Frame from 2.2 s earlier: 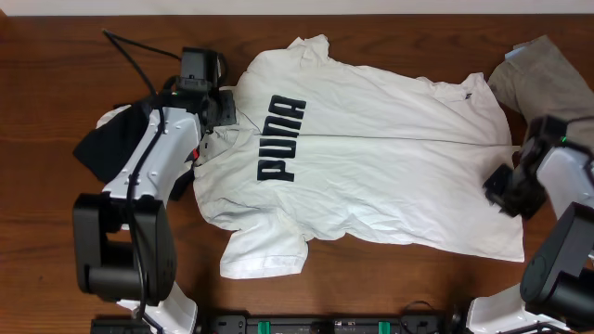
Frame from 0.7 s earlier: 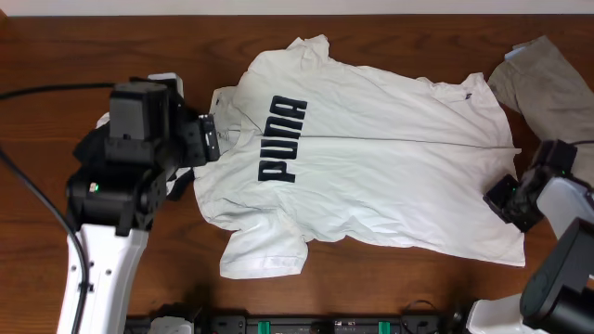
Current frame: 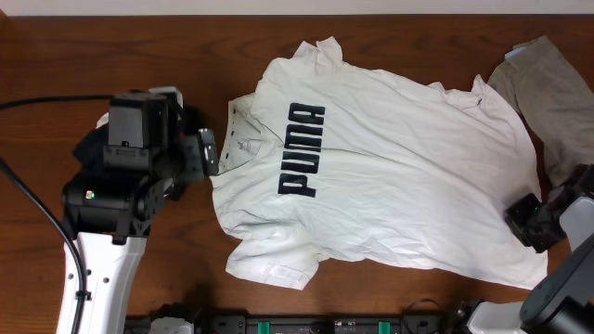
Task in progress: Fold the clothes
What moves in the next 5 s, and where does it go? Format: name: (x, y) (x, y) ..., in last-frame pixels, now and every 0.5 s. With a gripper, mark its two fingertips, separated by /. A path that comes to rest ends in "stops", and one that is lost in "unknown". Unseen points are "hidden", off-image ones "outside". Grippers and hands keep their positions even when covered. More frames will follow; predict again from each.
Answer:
white Puma T-shirt: (373, 171) (373, 171) (373, 171) (373, 170) (375, 168) (375, 167) (375, 167) (375, 167) (374, 162) (371, 149) (371, 142)
robot's left gripper: (160, 147)/(210, 144) (190, 211)/(233, 201) (217, 267)/(249, 250) (239, 265)/(241, 264) (239, 235)/(240, 234) (237, 232)/(238, 231) (237, 231)/(238, 231) (237, 231)/(238, 230) (233, 211)/(234, 211) (237, 183)/(238, 182) (245, 148)/(246, 148)
robot's right gripper: (507, 221)/(514, 230) (500, 195)/(516, 216) (498, 195)/(515, 216) (498, 195)/(514, 216) (505, 216)/(522, 237) (509, 251)/(526, 277) (503, 270)/(515, 291) (501, 274)/(501, 275) (519, 244)/(519, 244) (520, 200)/(520, 200) (508, 179)/(508, 179)

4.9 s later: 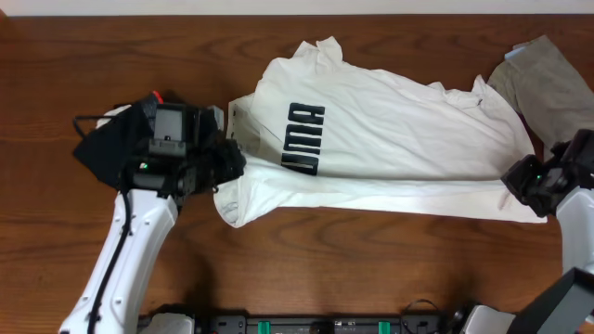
robot's left gripper: (244, 157)/(245, 156) (249, 127)/(250, 127) (250, 111)/(253, 111) (229, 153)/(254, 147) (219, 184)/(242, 181) (235, 184)/(236, 183) (220, 176)/(221, 176) stops
robot's right gripper: (510, 180)/(510, 180) (507, 178)/(507, 178) (507, 173)/(511, 178) (499, 171)/(515, 189) (493, 184)/(508, 201) (492, 186)/(506, 203) (505, 190)/(520, 208) (496, 180)/(511, 196) (495, 195)/(497, 197) (516, 158)/(516, 158) (509, 152)/(521, 164)

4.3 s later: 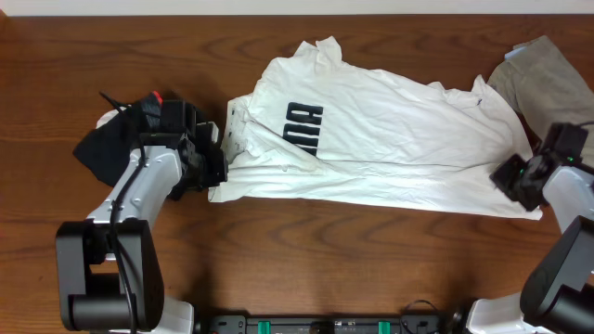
robot's left gripper: (220, 176)/(221, 176) (220, 177)/(221, 176) (216, 178)/(225, 177) (219, 173)/(229, 172) (247, 174)/(256, 173) (253, 191)/(260, 191) (252, 191)/(260, 191) (251, 191)/(258, 191) (248, 194)/(255, 194) (240, 198)/(248, 198) (232, 199)/(239, 198)
robot's right gripper: (504, 180)/(504, 180) (517, 142)/(530, 155) (474, 166)/(486, 177) (385, 162)/(387, 162) (366, 172)/(379, 171) (372, 173)/(380, 170) (374, 172)/(378, 170) (375, 159)/(375, 159) (378, 160)/(384, 158) (383, 156)/(383, 156) (380, 154)/(385, 152)

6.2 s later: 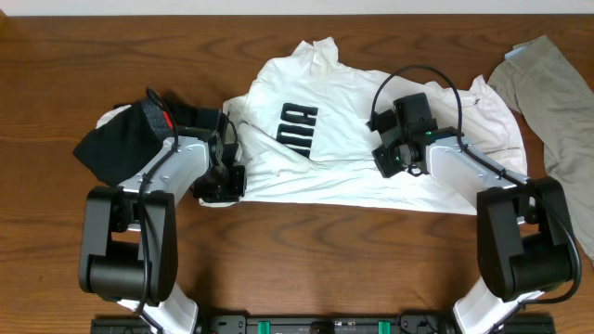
robot's right gripper: (382, 157)/(382, 157) (384, 165)/(391, 162) (361, 180)/(361, 180) (356, 167)/(356, 167) (367, 154)/(367, 154) (365, 137)/(365, 137) (381, 162)/(388, 160) (383, 161)/(392, 158) (380, 169)/(389, 166) (382, 164)/(390, 162) (386, 163)/(386, 163)

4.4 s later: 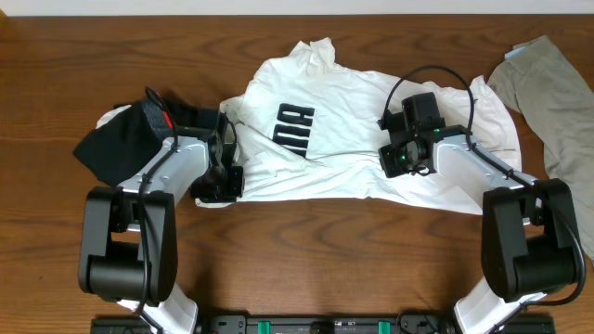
robot's right gripper: (384, 163)/(388, 162) (386, 163)/(387, 163) (385, 163)/(385, 163) (387, 137)/(389, 137) (374, 148)/(374, 148) (325, 176)/(325, 176) (323, 154)/(323, 154) (342, 134)/(342, 134) (294, 162)/(295, 161) (268, 179)/(268, 179) (275, 159)/(275, 159)

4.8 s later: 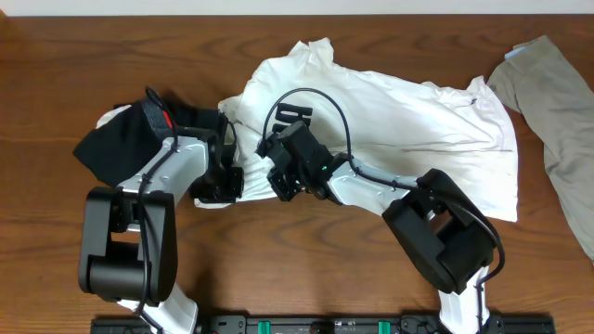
robot's right gripper: (270, 177)/(270, 177) (290, 137)/(290, 137) (279, 159)/(290, 150) (278, 170)/(280, 168) (286, 155)/(286, 155) (289, 122)/(291, 121) (312, 121)/(321, 117) (261, 149)/(261, 149) (259, 132)/(259, 132) (310, 113)/(311, 113) (405, 119)/(427, 119)

